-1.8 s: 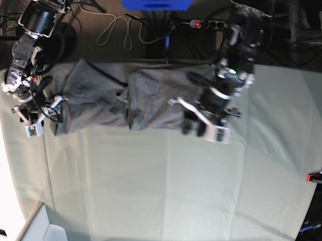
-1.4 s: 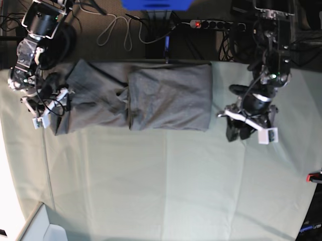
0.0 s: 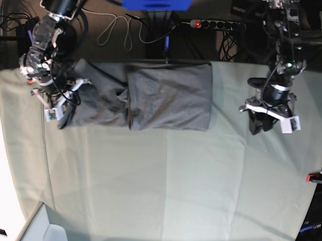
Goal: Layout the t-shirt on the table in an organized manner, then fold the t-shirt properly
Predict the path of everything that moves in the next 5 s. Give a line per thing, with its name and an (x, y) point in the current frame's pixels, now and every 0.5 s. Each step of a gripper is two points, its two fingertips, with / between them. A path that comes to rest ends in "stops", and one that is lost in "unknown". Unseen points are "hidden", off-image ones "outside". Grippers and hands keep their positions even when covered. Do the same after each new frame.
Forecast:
gray t-shirt: (138, 96) (151, 98) (165, 100) (170, 99) (170, 98) (170, 98) stops
robot's left gripper: (263, 129)/(253, 131) (289, 115)/(280, 119) (310, 107)/(302, 112) (307, 99)/(299, 104) (306, 98)/(298, 103) (306, 101)/(298, 106) stops
robot's right gripper: (75, 104)/(73, 104) (88, 118)/(86, 119) (147, 120)/(145, 121) (197, 114)/(196, 116) (201, 115)/(198, 120) (187, 129)/(172, 145) (168, 88)/(154, 101) (172, 86)/(158, 99) (170, 88)/(162, 96) (192, 81)/(190, 82) (206, 70)/(205, 72)

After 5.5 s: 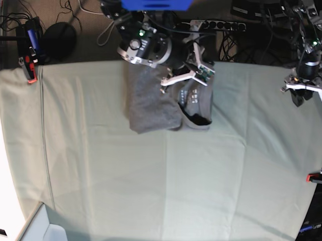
gray t-shirt: (169, 94) (170, 94) (171, 94) (171, 94) (171, 94) (171, 94) (170, 94) (167, 96) (163, 100) (158, 105) (148, 112)
robot's left gripper: (306, 98)/(298, 103) (305, 95)/(297, 100) (290, 100)/(281, 105) (299, 95)/(291, 100) (296, 93)/(288, 98) (241, 107)/(225, 110) (227, 98)/(205, 103) (211, 98)/(189, 101) (203, 98)/(201, 98) (188, 113)/(186, 112) (162, 141)/(160, 138)
robot's right gripper: (211, 63)/(207, 69) (202, 95)/(191, 110) (194, 110)/(184, 122) (201, 110)/(192, 120) (216, 118)/(206, 131) (134, 126)/(119, 134) (99, 114)/(84, 119) (99, 111)/(85, 117) (99, 111)/(84, 117) (70, 115)/(56, 118) (69, 115)/(55, 119)

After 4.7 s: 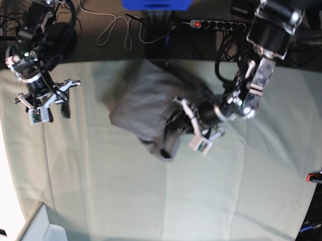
gray t-shirt: (156, 106) (143, 116) (134, 126) stops
robot's left gripper: (177, 128)/(175, 126) (153, 143)/(152, 141) (127, 156)/(126, 153) (130, 152)/(129, 149) (131, 154)/(130, 151) (137, 165)/(130, 153) (133, 180)/(126, 167) (207, 160)/(194, 153) (219, 116)/(205, 112) (197, 136)/(182, 132) (164, 111)/(151, 105)
robot's right gripper: (69, 116)/(55, 119) (70, 115)/(55, 118) (70, 115)/(55, 118) (71, 115)/(56, 118) (71, 115)/(56, 118) (71, 115)/(56, 118) (71, 115)/(56, 118) (85, 117)/(78, 119) (111, 119)/(110, 119) (97, 121)/(96, 121) (90, 123)/(90, 123)

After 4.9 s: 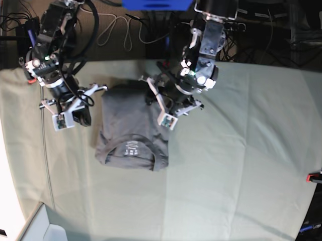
robot's left gripper: (165, 109)/(152, 103) (166, 124)/(152, 118) (194, 111)/(180, 107) (184, 109)/(177, 108) (186, 114)/(179, 114) (173, 106)/(167, 106) (176, 99)/(170, 99) (207, 85)/(207, 85) (227, 37)/(227, 37) (229, 22)/(229, 23) (223, 23)/(223, 23)
robot's right gripper: (90, 122)/(89, 123) (97, 114)/(96, 115) (89, 116)/(88, 116) (80, 108)/(80, 108) (83, 104)/(82, 104) (83, 102)/(82, 102) (83, 99)/(82, 99) (85, 82)/(84, 82) (94, 40)/(93, 40) (117, 21)/(116, 21) (86, 15)/(85, 15)

